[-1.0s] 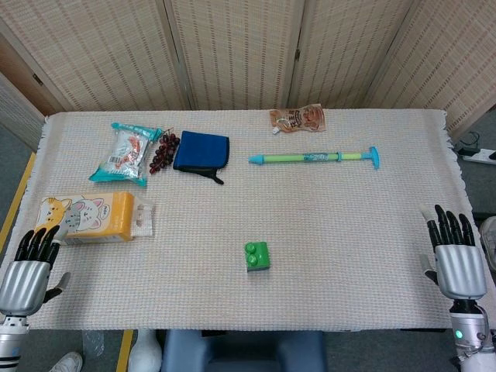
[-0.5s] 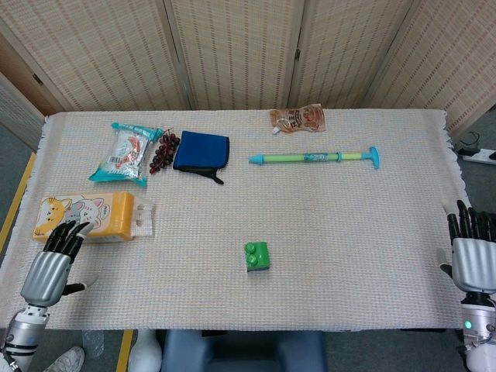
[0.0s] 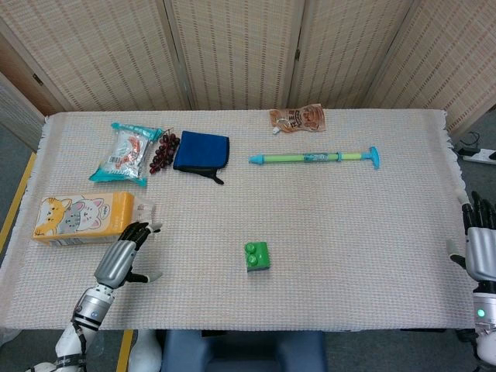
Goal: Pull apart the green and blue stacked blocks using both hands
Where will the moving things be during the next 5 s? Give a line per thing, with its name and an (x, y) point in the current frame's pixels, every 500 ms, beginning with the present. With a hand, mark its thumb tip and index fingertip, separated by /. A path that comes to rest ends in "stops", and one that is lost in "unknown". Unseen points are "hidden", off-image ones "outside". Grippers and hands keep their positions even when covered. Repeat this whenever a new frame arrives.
green block: (257, 255) (257, 255) (257, 255) (257, 255) (257, 254) (256, 252) (253, 250) (246, 246) (239, 239) (234, 224) (229, 219)
blue block: (258, 260) (258, 260) (258, 260) (258, 260) (258, 259) (258, 257) (256, 254) (252, 248) (246, 239) (243, 225) (239, 219)
left robot hand: (161, 274)/(162, 225) (206, 279)/(201, 226) (232, 277)/(226, 224) (247, 278)/(246, 227) (254, 272)/(254, 227) (256, 266)/(254, 227) (253, 264)/(251, 231) (247, 260)/(244, 232) (239, 254)/(235, 224) (234, 240)/(230, 210) (229, 234)/(225, 205)
right robot hand: (449, 239)/(457, 190) (443, 236)/(451, 187) (436, 243)/(446, 196) (436, 242)/(445, 197) (434, 242)/(443, 198) (433, 242)/(442, 198) (429, 244)/(435, 199) (409, 245)/(413, 200) (348, 240)/(348, 201) (284, 246)/(276, 209) (264, 241)/(254, 202)

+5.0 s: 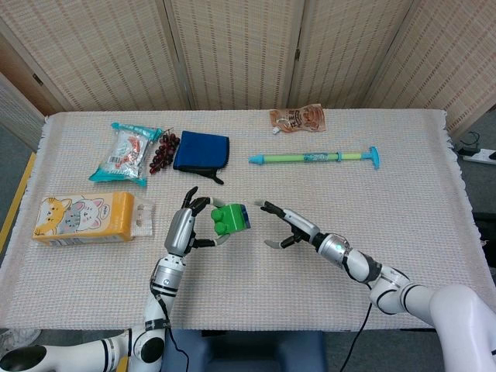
green block: (229, 219) (229, 220) (230, 222) (231, 222) (230, 222) (227, 217) (222, 214) (205, 221) (201, 231) (206, 236) (214, 236)
blue block: (239, 219) (239, 221) (240, 222) (241, 223) (240, 223) (241, 223) (246, 224) (272, 229) (288, 228) (292, 232) (272, 236)
left robot hand: (229, 234)/(225, 205) (230, 236)/(226, 205) (231, 237)/(227, 207) (232, 239)/(227, 208) (231, 237)/(226, 207) (228, 233)/(223, 203) (222, 229)/(217, 200) (205, 236)/(201, 207) (201, 244)/(198, 219) (206, 249)/(203, 222) (204, 243)/(198, 201)
right robot hand: (264, 241)/(254, 202) (255, 239)/(243, 199) (250, 240)/(236, 202) (247, 236)/(239, 205) (247, 235)/(239, 205) (250, 235)/(242, 206) (258, 236)/(247, 208) (282, 238)/(270, 214) (298, 236)/(287, 212) (301, 240)/(291, 216) (301, 238)/(290, 200)

